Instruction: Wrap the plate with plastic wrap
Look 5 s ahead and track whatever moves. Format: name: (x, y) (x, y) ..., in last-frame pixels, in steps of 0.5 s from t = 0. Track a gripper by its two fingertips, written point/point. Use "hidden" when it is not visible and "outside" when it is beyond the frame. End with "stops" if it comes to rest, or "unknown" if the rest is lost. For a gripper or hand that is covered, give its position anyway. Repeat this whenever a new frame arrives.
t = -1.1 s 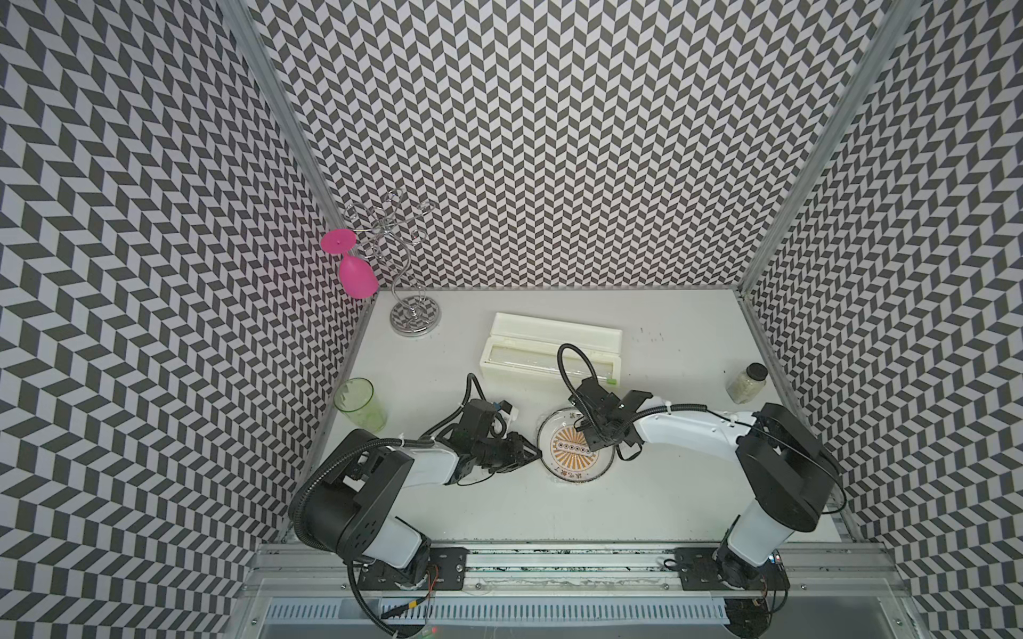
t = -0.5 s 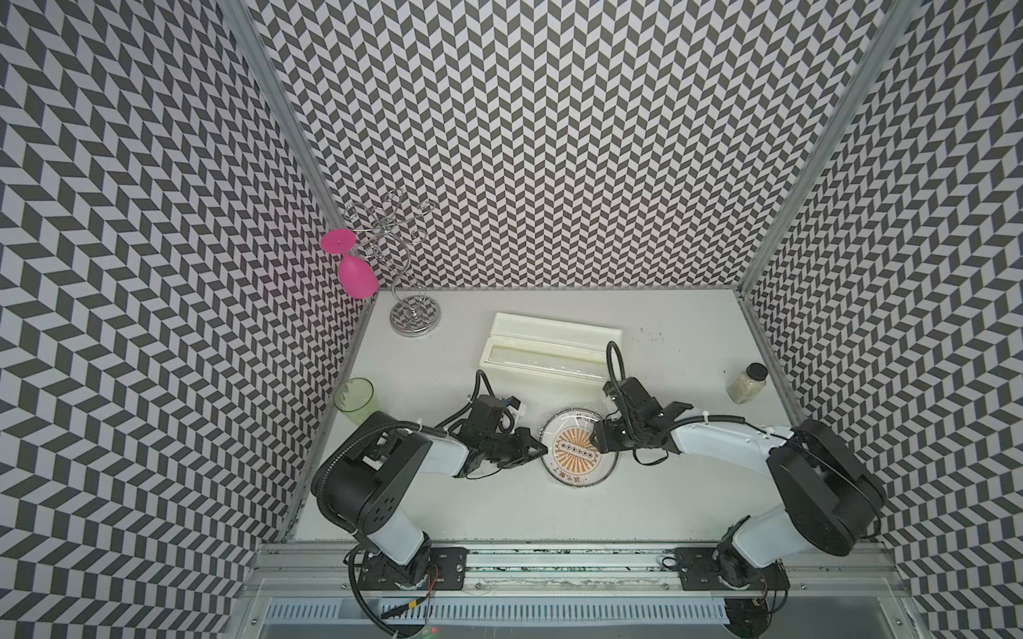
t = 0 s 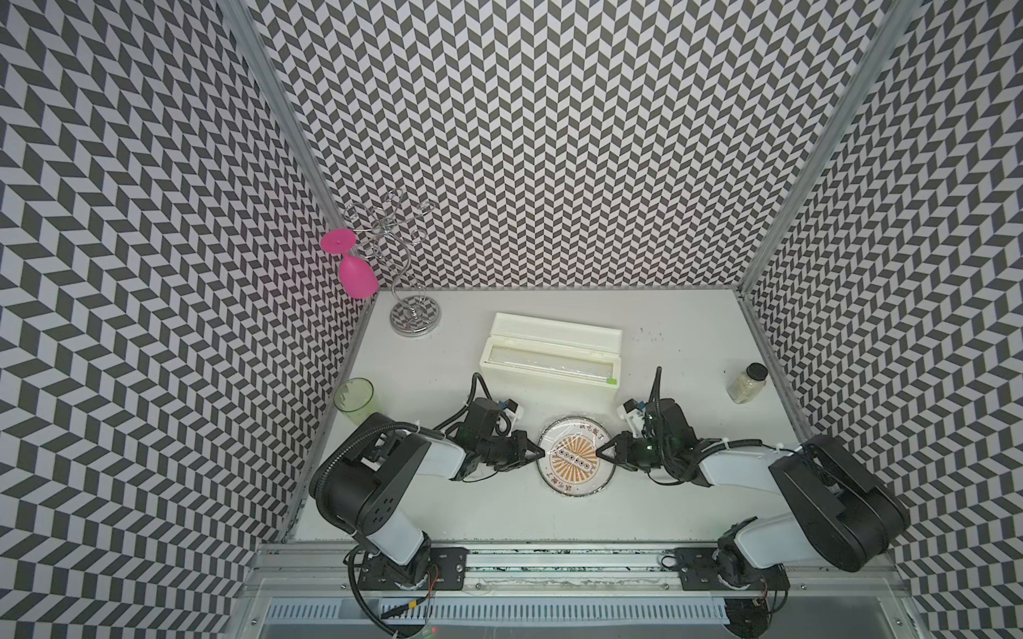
robot's left gripper: (543, 456)/(544, 455) (542, 454)/(543, 454) (546, 452)/(547, 452) (543, 453)/(545, 452) (544, 453)/(545, 453) (544, 455)/(545, 455) (542, 453)/(543, 453) (527, 445)/(538, 442) (489, 381)/(515, 387) (399, 385)/(427, 374) (402, 375)/(440, 370)
robot's right gripper: (594, 454)/(598, 456) (582, 444)/(599, 452) (605, 421)/(635, 426) (589, 425)/(609, 417) (583, 431)/(602, 421) (582, 434)/(595, 429) (590, 436)/(594, 435) (586, 433)/(607, 428) (628, 372)/(657, 372) (690, 377)/(726, 386) (694, 361)/(735, 369)

